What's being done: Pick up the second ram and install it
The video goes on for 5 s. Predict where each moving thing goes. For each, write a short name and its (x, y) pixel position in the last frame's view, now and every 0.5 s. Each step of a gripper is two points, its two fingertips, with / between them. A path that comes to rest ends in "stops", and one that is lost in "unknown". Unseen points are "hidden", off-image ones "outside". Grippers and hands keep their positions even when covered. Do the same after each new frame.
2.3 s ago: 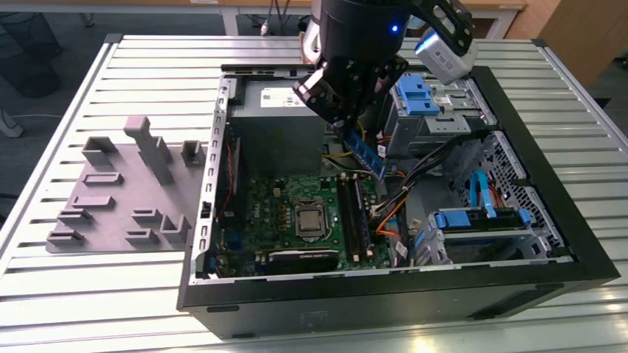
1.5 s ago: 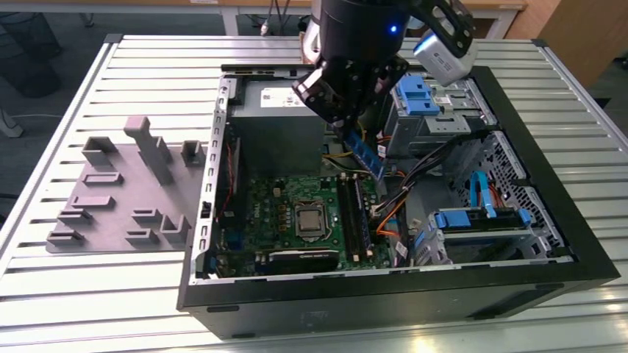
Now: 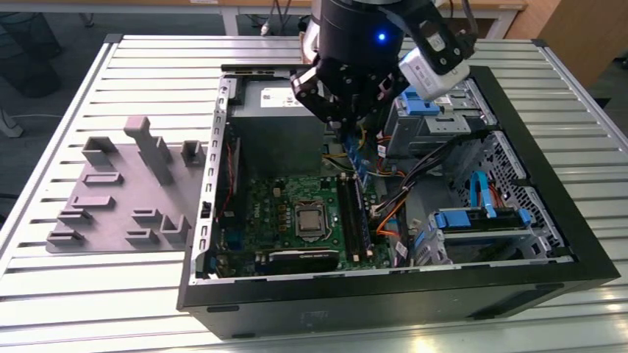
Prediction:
blue RAM stick: (350, 144) (349, 145) (348, 145) (348, 146) (349, 149) (349, 151) (349, 154) (349, 158) (349, 163) (349, 168) (348, 173)
gripper: (344, 144)/(341, 145) (344, 145)/(341, 145) (344, 145)/(341, 146) (344, 145)/(341, 146) (344, 145)/(341, 146) (344, 147)/(341, 147) (345, 151)/(342, 151) (346, 155)/(343, 155) (345, 159)/(342, 159) (345, 163)/(342, 163) (345, 167)/(342, 167)

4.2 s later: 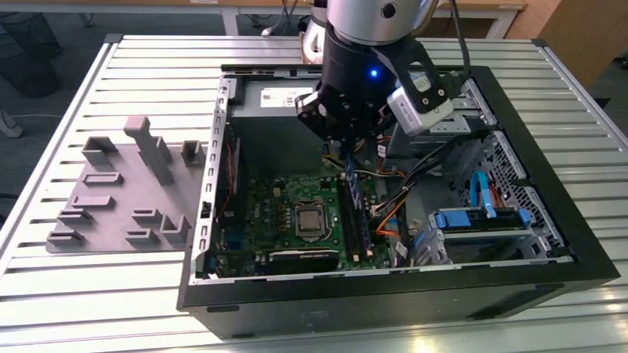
blue RAM stick: (349, 165) (349, 170) (348, 175) (348, 178) (350, 180) (352, 182) (353, 186) (353, 191) (353, 195) (353, 199) (352, 204)
gripper: (345, 161)/(342, 161) (345, 165)/(342, 165) (345, 169)/(342, 169) (345, 172)/(342, 172) (345, 172)/(342, 172) (348, 174)/(345, 174) (350, 178)/(347, 178) (350, 181)/(347, 181) (350, 184)/(347, 184) (349, 188)/(347, 188) (349, 191)/(346, 191)

